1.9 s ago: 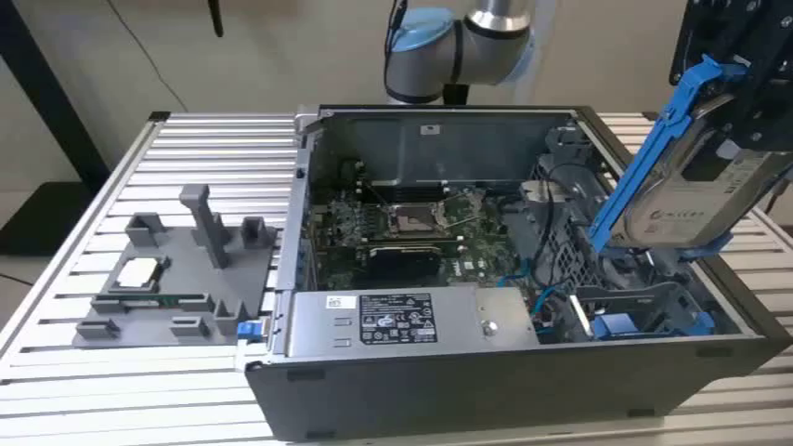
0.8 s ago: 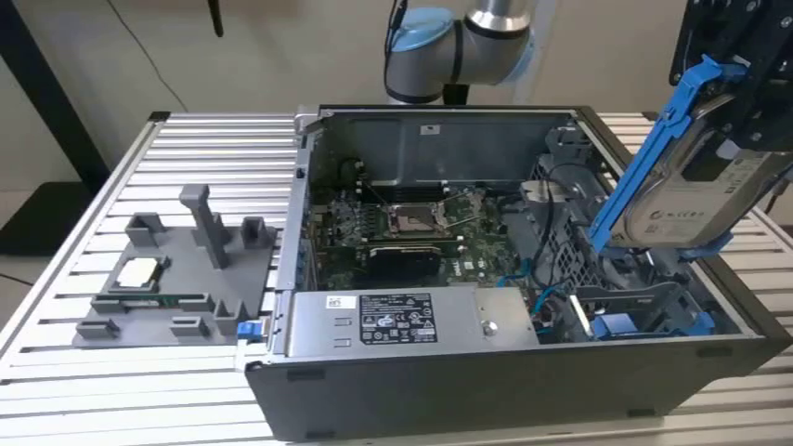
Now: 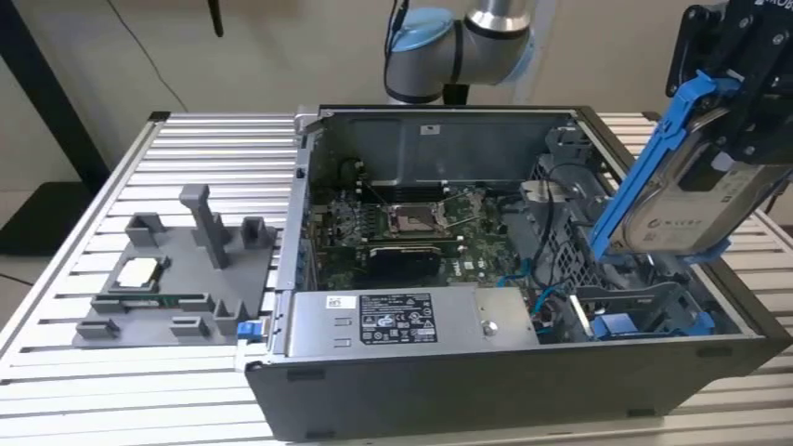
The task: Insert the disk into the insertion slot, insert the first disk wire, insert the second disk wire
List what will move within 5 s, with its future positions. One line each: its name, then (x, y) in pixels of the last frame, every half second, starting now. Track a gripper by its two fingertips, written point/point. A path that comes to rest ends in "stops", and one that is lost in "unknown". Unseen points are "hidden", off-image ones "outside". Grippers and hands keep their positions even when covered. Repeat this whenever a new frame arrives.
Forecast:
hard disk in blue caddy: (691, 178) (686, 190) (681, 201) (675, 212) (671, 222) (667, 231) (663, 241) (660, 248) (657, 254) (655, 260) (653, 264)
gripper: (673, 167)/(692, 186) (671, 178)/(689, 197) (668, 188)/(685, 207) (665, 198)/(682, 218) (663, 209)/(680, 229) (660, 217)/(676, 238) (656, 226)/(671, 246) (652, 232)/(667, 252) (649, 237)/(664, 258) (645, 245)/(659, 265) (641, 250)/(655, 271)

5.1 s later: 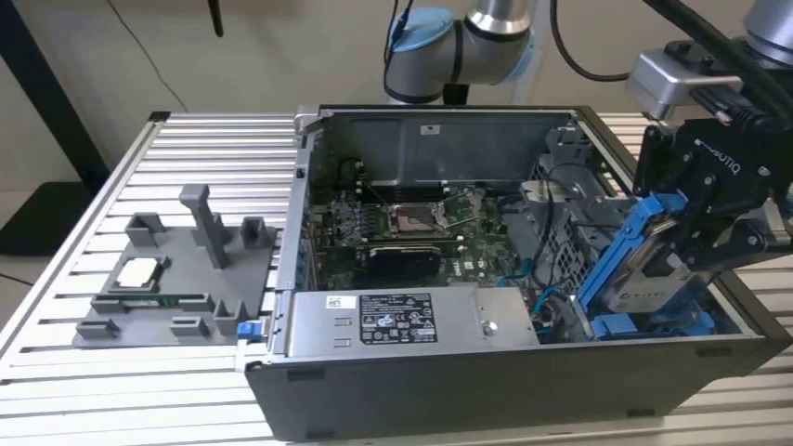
hard disk in blue caddy: (653, 265) (643, 286) (623, 322) stops
gripper: (641, 250)/(655, 271) (641, 251)/(655, 271) (639, 247)/(658, 275) (644, 238)/(664, 266) (648, 230)/(668, 258) (642, 224)/(661, 250) (636, 221)/(655, 247) (632, 220)/(650, 245) (629, 220)/(646, 245) (627, 220)/(645, 245) (628, 224)/(640, 242)

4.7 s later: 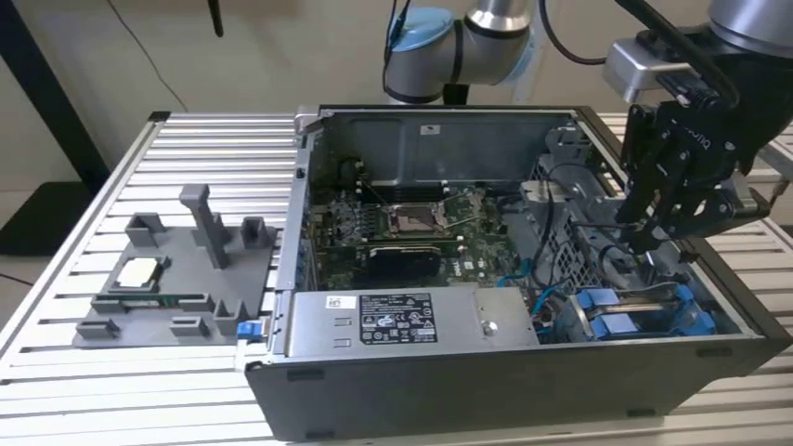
gripper: (627, 220)/(644, 245) (627, 223)/(638, 241) (627, 225)/(635, 238) (628, 228)/(633, 236) (628, 229)/(633, 236) (629, 231)/(634, 238) (632, 236)/(637, 244) (636, 244)/(641, 252) (638, 251)/(643, 259) (639, 254)/(644, 263) (638, 258)/(643, 266)

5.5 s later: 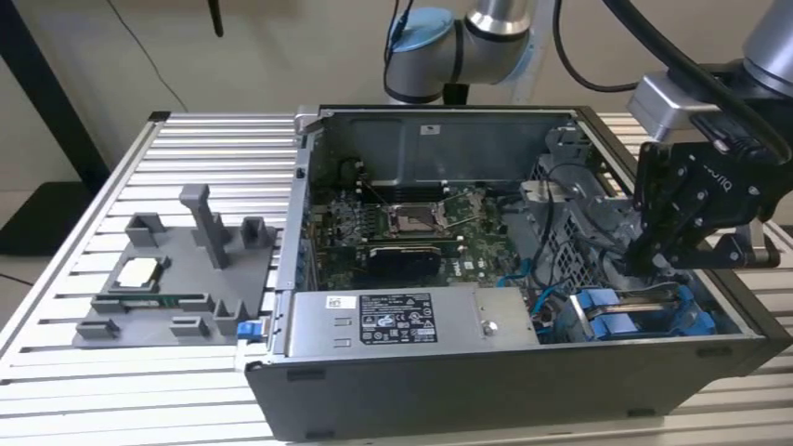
black disk cable: (595, 242) (596, 243) (598, 244) (601, 241) (604, 239) (605, 238) (608, 238) (613, 238) stops
gripper: (637, 261)/(642, 269) (636, 263)/(642, 272) (639, 267)/(644, 275) (644, 269)/(650, 277) (650, 270)/(655, 279) (650, 272)/(656, 280) (652, 273)/(657, 282) (656, 275)/(661, 284) stops

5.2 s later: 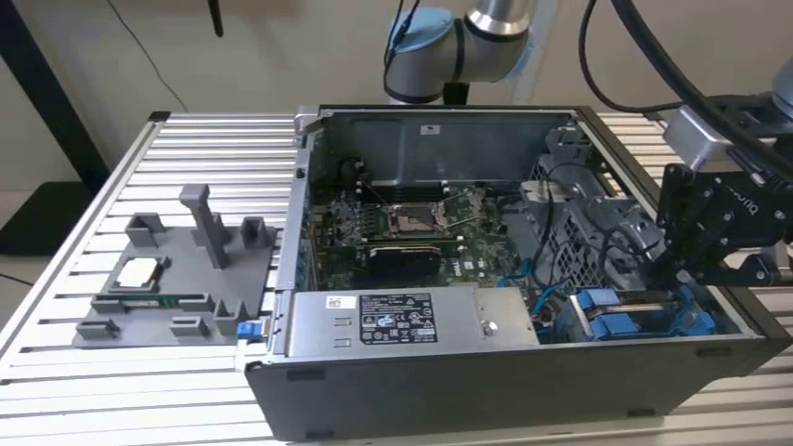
gripper: (659, 275)/(665, 284) (659, 275)/(664, 283) (659, 276)/(665, 284) (659, 277)/(664, 285) (657, 279)/(663, 287) (656, 280)/(662, 288) (655, 282)/(661, 290) (654, 286)/(659, 294) (658, 275)/(667, 290) (668, 260)/(679, 275) (677, 248)/(688, 262)

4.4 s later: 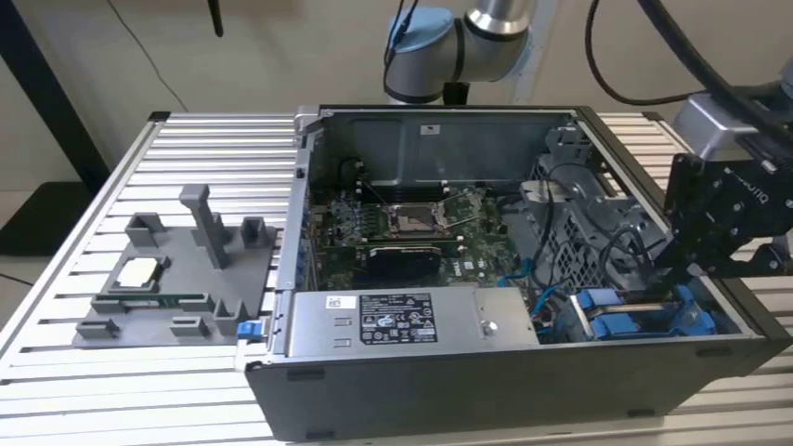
gripper: (666, 264)/(676, 278) (675, 250)/(686, 265) (685, 236)/(697, 250) (692, 226)/(704, 241) (692, 226)/(704, 241) (700, 226)/(712, 240) (704, 227)/(716, 242) (705, 228)/(717, 242) (701, 232)/(713, 246) (697, 237)/(708, 251) (691, 237)/(702, 252)

